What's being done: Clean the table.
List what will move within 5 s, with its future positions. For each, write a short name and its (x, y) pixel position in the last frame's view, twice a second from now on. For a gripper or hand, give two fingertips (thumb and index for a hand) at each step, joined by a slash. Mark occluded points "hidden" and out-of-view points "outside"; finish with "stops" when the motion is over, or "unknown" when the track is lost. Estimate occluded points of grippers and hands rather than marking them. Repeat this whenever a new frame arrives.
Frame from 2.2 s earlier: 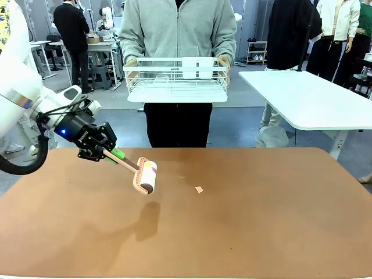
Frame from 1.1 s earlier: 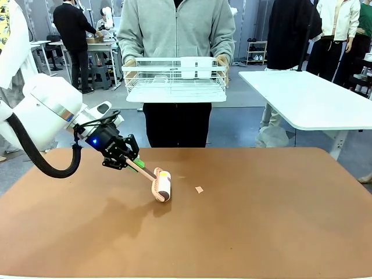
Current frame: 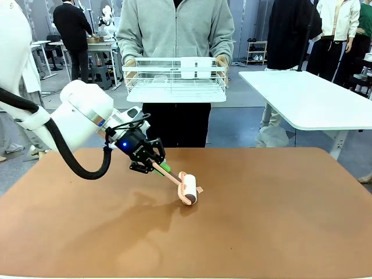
pink lint roller: (181, 184) (202, 185) (217, 185) (222, 166) (188, 132) (130, 105) (93, 99) (87, 99) stops
small peach paper scrap: (199, 189) (209, 183) (224, 180) (232, 161) (201, 128) (145, 101) (107, 96) (101, 97) stops
white wire dish rack: (176, 80) (177, 80) (178, 80) (179, 80) (182, 80) (185, 81) (186, 82) (185, 82) (184, 83) (186, 83) (185, 94)
hand on the left: (133, 65)/(128, 78) (134, 66)/(130, 79) (135, 66)/(131, 79) outside outside (141, 67)/(137, 82) (140, 67)/(136, 82) (140, 67)/(135, 82) (139, 67)/(135, 82) (141, 67)/(137, 81) (139, 77)/(136, 92)
hand on the right: (221, 63)/(224, 78) (222, 63)/(225, 78) (223, 63)/(225, 78) (223, 63)/(226, 78) (226, 63)/(228, 78) (228, 64)/(231, 79) (229, 65)/(232, 80) (229, 66)/(232, 80) (229, 66)/(231, 80) (231, 67)/(234, 80) (232, 76)/(235, 91)
robot's left gripper: (169, 172)/(165, 175) (187, 173)/(183, 176) (205, 172)/(200, 175) (212, 153)/(206, 156) (182, 120)/(177, 124) (114, 85)/(110, 89) (75, 82)/(70, 85) stops

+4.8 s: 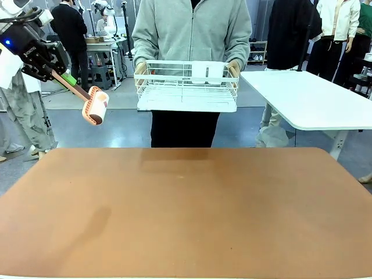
pink lint roller: (87, 101) (87, 101) (87, 101) (87, 101) (87, 101) (87, 100) (79, 109) (72, 118) (67, 126) (73, 136) (84, 151)
small peach paper scrap: (102, 98) (102, 98) (102, 98) (102, 98) (102, 98) (101, 97) (89, 111) (77, 124) (69, 136) (75, 145) (88, 159)
white wire dish rack: (187, 86) (183, 106) (174, 139) (180, 156) (180, 160) stops
hand on the left: (142, 69)/(139, 84) (135, 88)/(132, 103) (118, 115)/(115, 131) (119, 130)/(117, 145) (119, 135)/(117, 151) (142, 127)/(141, 137) (146, 127)/(144, 137) (149, 128)/(147, 137) (150, 128)/(147, 138) (140, 128)/(138, 138) (136, 129)/(133, 139)
hand on the right: (233, 70)/(235, 84) (231, 85)/(234, 101) (226, 108)/(233, 124) (234, 124)/(240, 139) (235, 131)/(244, 146) (219, 124)/(222, 135) (221, 125)/(224, 136) (223, 125)/(225, 137) (222, 126)/(224, 137) (210, 125)/(213, 136) (208, 124)/(211, 135)
robot's left gripper: (73, 84)/(69, 87) (73, 84)/(69, 87) (73, 84)/(69, 87) (73, 84)/(69, 87) (73, 84)/(69, 87) (73, 84)/(68, 86) (63, 87)/(57, 89) (56, 108)/(50, 112) (59, 110)/(54, 114) (67, 124)/(63, 128) (75, 139)/(73, 144)

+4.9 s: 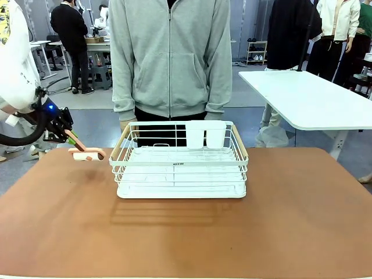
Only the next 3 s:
pink lint roller: (84, 150) (81, 156) (79, 162) (78, 169) (77, 173) stops
hand on the left: (136, 128)/(133, 139) (138, 129)/(136, 139) (141, 129)/(139, 140) (145, 129)/(143, 140) (147, 129)/(145, 141) stops
hand on the right: (208, 124)/(210, 135) (209, 124)/(212, 135) (211, 125)/(214, 136) (213, 125)/(216, 136) (215, 125)/(217, 136) stops
robot's left gripper: (75, 138)/(72, 143) (72, 144)/(70, 149) (73, 144)/(66, 157) (69, 144)/(59, 162) (58, 142)/(41, 163) stops

